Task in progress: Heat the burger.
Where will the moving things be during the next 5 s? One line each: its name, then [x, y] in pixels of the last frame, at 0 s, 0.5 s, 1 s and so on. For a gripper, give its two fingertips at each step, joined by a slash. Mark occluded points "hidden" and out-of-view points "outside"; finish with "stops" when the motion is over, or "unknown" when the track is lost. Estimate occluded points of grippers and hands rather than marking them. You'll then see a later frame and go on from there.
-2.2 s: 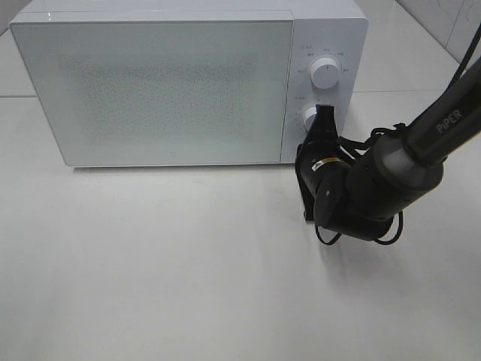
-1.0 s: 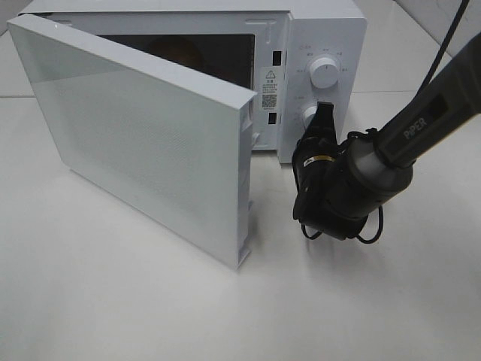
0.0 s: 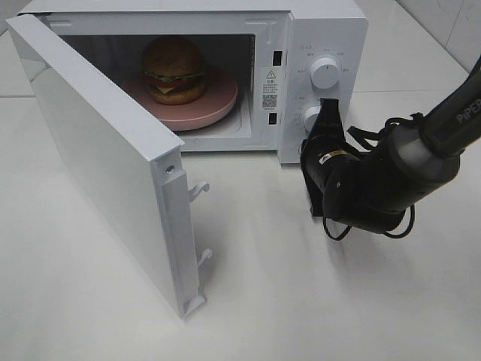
right gripper: [310, 148]/[309, 153] [302, 158]/[302, 163] [293, 166]/[296, 171] [300, 175]/[305, 180] [310, 179]/[319, 184] [307, 163]/[327, 177] [303, 146]/[334, 170] [284, 136]/[314, 164] [254, 130]/[277, 159] [225, 125]/[239, 154] [205, 120]/[218, 152]

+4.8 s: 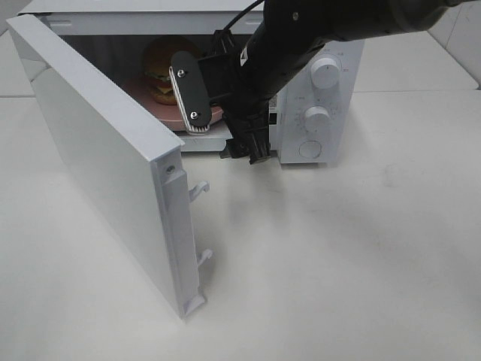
burger: [174, 71] [174, 71] [174, 71] [174, 71] [176, 71] [180, 74] [183, 80] [174, 87] [177, 94] [183, 104] [216, 110]
pink plate: [179, 97] [179, 97] [179, 97] [179, 97] [180, 97] [185, 101] [189, 109] [190, 114] [193, 120] [200, 128] [230, 141]
right gripper: [211, 123]/[225, 154] [195, 117]/[207, 150] [185, 110]/[194, 150] [180, 107]/[186, 143] [182, 112]/[186, 136] [189, 122]/[191, 134] [199, 130]/[202, 141] [210, 135]/[214, 146] [225, 142]/[229, 152] [242, 151]/[246, 161] [275, 165]/[279, 176]

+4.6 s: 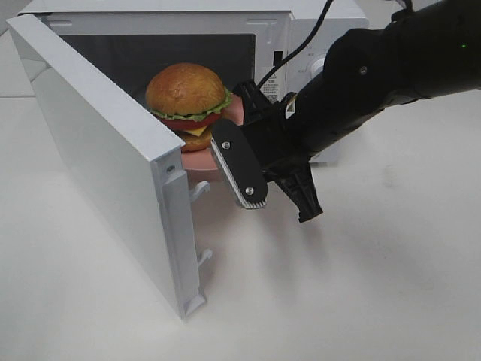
burger: [188, 108] [223, 111] [260, 114] [308, 114] [360, 115] [426, 114] [475, 117] hidden hidden hidden hidden
pink plate: [204, 132] [237, 144] [272, 154] [321, 160] [373, 163] [431, 155] [475, 148] hidden hidden hidden hidden
right gripper: [248, 154]/[252, 164] [282, 168]/[286, 179] [318, 183]/[322, 195] [360, 202]/[365, 220] [402, 208]/[406, 228] [441, 195]/[443, 213] [454, 183]/[450, 199] outside outside outside outside

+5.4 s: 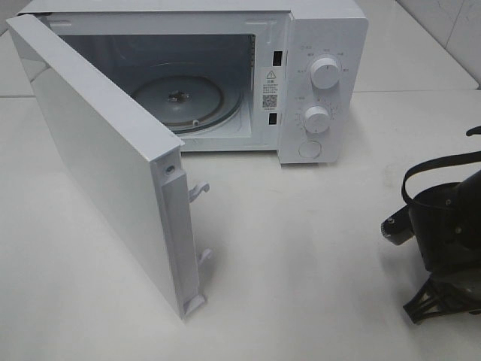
right gripper: outside [467, 248]/[434, 269] [439, 236]/[406, 235] outside outside outside outside outside outside outside outside

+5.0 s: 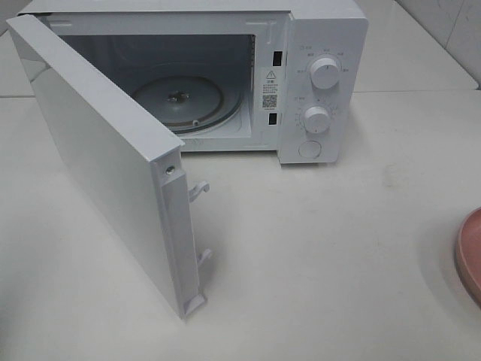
white microwave door: [102, 155] [102, 155] [102, 155] [102, 155] [104, 154] [124, 134] [156, 102] [158, 96] [159, 92] stops
left gripper: outside outside outside outside [64, 106]/[66, 114] [100, 93]/[103, 99] [159, 71]/[163, 76] [190, 62]/[195, 67] [217, 55]/[222, 59] [224, 89]/[229, 93] [210, 173]/[215, 178]

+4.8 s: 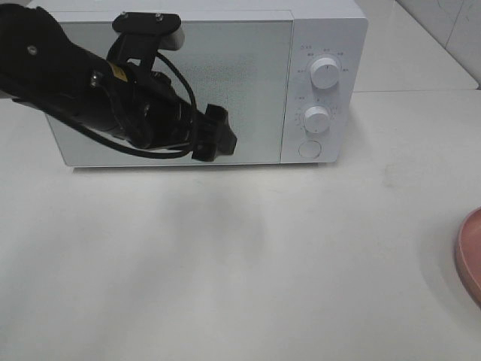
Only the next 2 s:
left gripper: [228, 141]/[233, 145] [183, 222]/[189, 227] [54, 212]/[56, 219] outside outside

